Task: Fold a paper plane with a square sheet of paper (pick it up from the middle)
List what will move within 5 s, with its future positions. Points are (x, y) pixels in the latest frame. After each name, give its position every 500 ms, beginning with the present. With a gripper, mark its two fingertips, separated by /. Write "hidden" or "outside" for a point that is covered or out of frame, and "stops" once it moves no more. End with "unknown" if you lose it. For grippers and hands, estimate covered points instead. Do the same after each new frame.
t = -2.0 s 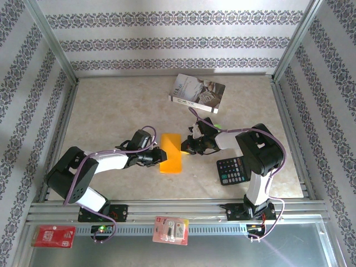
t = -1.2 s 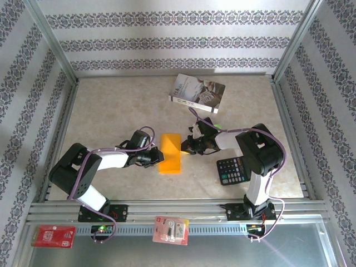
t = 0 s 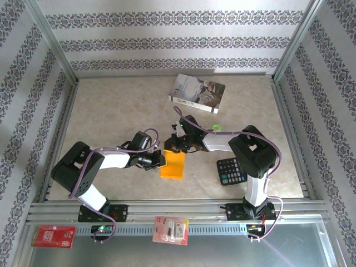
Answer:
robot's left gripper: (166, 164)/(166, 164) (166, 164)/(166, 164) (166, 165)/(166, 165) (166, 165)/(166, 165) (166, 165)/(166, 165) (167, 165)/(167, 165) (167, 165)/(167, 165) (164, 164)/(168, 163) (168, 152)/(168, 152) (168, 155)/(168, 155) (167, 161)/(167, 161)
robot's right gripper: (164, 149)/(164, 149) (163, 151)/(163, 151) (163, 148)/(163, 148) (164, 143)/(164, 144) (167, 136)/(167, 136) (173, 132)/(174, 132) (164, 144)/(164, 144) stops

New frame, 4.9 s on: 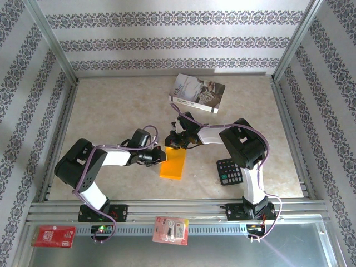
robot's left gripper: (167, 160)/(167, 160) (166, 169)/(166, 169) (166, 175)/(166, 175) (164, 181)/(164, 181) (159, 157)/(164, 156) (170, 151)/(171, 150) (170, 150)/(170, 149) (168, 150)/(169, 150) (168, 150)/(169, 149) (169, 153)/(169, 153) (169, 153)/(169, 153)
robot's right gripper: (166, 146)/(166, 146) (166, 146)/(166, 146) (166, 146)/(166, 146) (165, 146)/(165, 146) (174, 144)/(176, 144) (188, 146)/(193, 146) (172, 158)/(173, 158) (175, 155)/(175, 155) (177, 159)/(181, 159) (179, 167)/(184, 167) (179, 169)/(184, 169)

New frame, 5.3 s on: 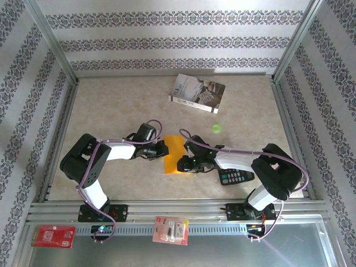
robot's left gripper: (169, 153)/(169, 153) (169, 154)/(169, 154) (169, 154)/(169, 154) (169, 154)/(169, 154) (169, 154)/(169, 154) (169, 154)/(169, 154) (169, 154)/(169, 154) (169, 154)/(169, 154) (169, 153)/(169, 153) (167, 150)/(175, 151) (176, 162)/(186, 173)
robot's right gripper: (179, 169)/(184, 170) (176, 167)/(182, 167) (174, 165)/(181, 165) (174, 164)/(181, 165) (174, 164)/(181, 165) (175, 163)/(182, 164) (175, 157)/(183, 158) (179, 153)/(182, 154) (180, 149)/(182, 150) stops

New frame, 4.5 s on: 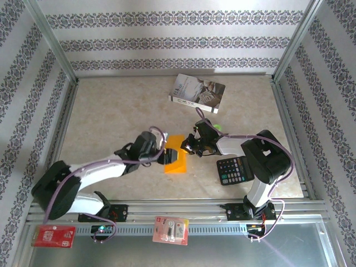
robot's left gripper: (169, 152)/(177, 154) (177, 162)/(186, 172) (181, 164)/(181, 164) (180, 165)/(180, 165) (183, 167)/(183, 167) (179, 165)/(179, 165) (175, 161)/(175, 161) (172, 160)/(172, 160) stops

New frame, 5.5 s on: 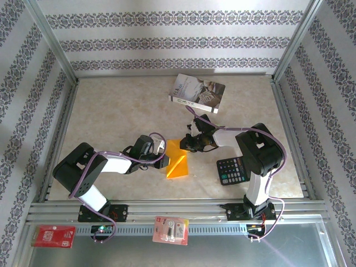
robot's right gripper: (180, 149)/(182, 149) (180, 149)/(182, 149) (179, 148)/(182, 149) (178, 146)/(180, 147) (181, 145)/(184, 146) (182, 153)/(185, 154) (174, 164)/(176, 164) (166, 171)/(168, 171) (167, 173)/(168, 173) stops

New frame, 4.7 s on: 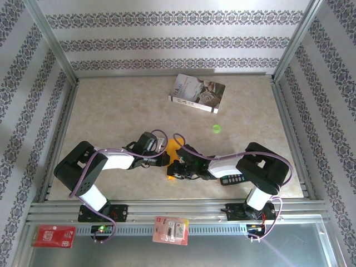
robot's right gripper: (167, 174)/(169, 174) (167, 175)/(168, 176) (167, 180)/(168, 180) (170, 168)/(170, 169) (172, 169)/(173, 170) (174, 163)/(175, 163) (176, 163)/(177, 163) (178, 158)/(179, 158) (181, 156)/(182, 156) (178, 159)/(179, 160) (170, 166)/(171, 166)

